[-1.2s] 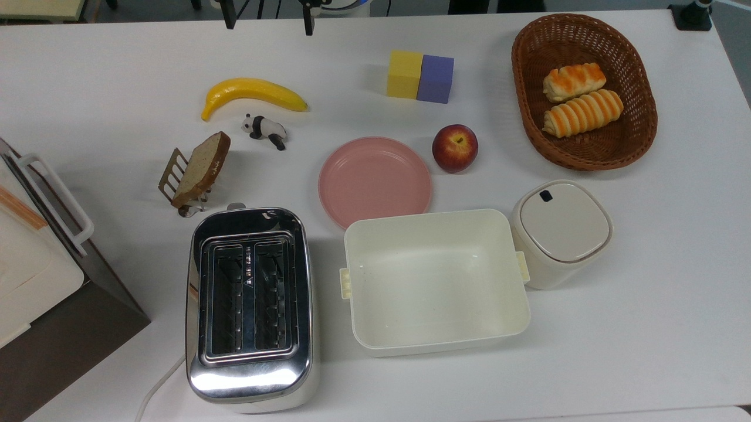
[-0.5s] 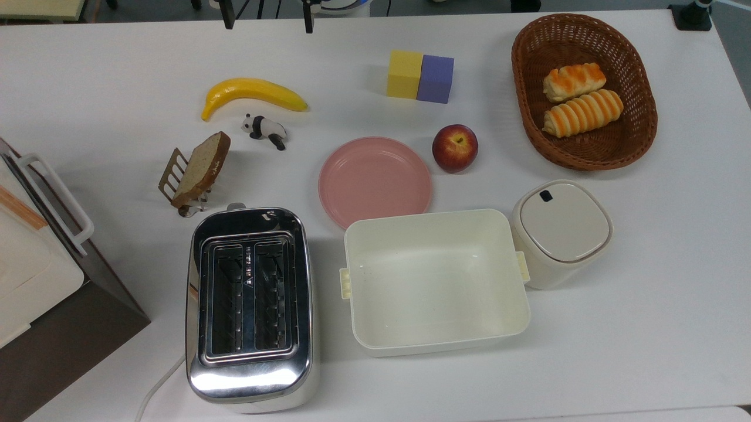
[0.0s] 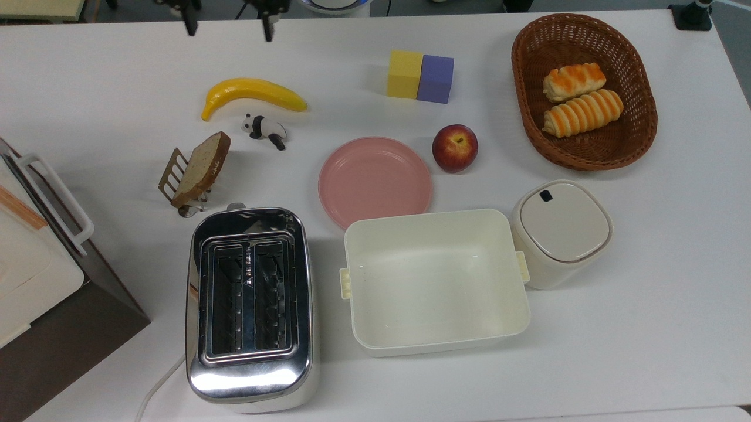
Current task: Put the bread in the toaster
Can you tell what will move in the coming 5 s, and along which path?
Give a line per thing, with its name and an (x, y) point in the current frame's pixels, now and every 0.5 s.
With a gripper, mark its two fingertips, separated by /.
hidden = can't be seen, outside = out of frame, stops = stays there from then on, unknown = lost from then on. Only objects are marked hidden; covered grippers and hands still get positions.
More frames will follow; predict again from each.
slice of bread: (202, 169) (202, 169) (202, 169) (202, 169) (200, 170) (194, 171) (188, 170) (178, 160) (174, 160) (203, 193) (255, 230)
gripper: (197, 31)/(267, 37) (175, 83)/(238, 90) (184, 141)/(242, 145) (185, 150)/(241, 155) (178, 146)/(230, 153) (195, 152)/(207, 154) (195, 152)/(203, 154) (184, 137)/(192, 139) (166, 122)/(176, 125) (205, 163)/(216, 165) (263, 197)/(274, 198)

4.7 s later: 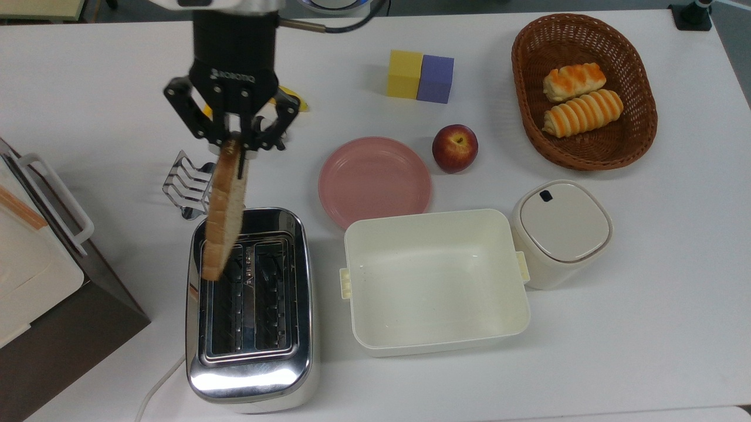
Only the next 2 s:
slice of bread: (224, 207) (268, 240) (271, 247) (280, 272) (277, 298)
gripper: (227, 174)/(238, 176) (268, 207)/(279, 208) (271, 214)/(282, 214) (239, 209)/(294, 213) (214, 172)/(288, 183)

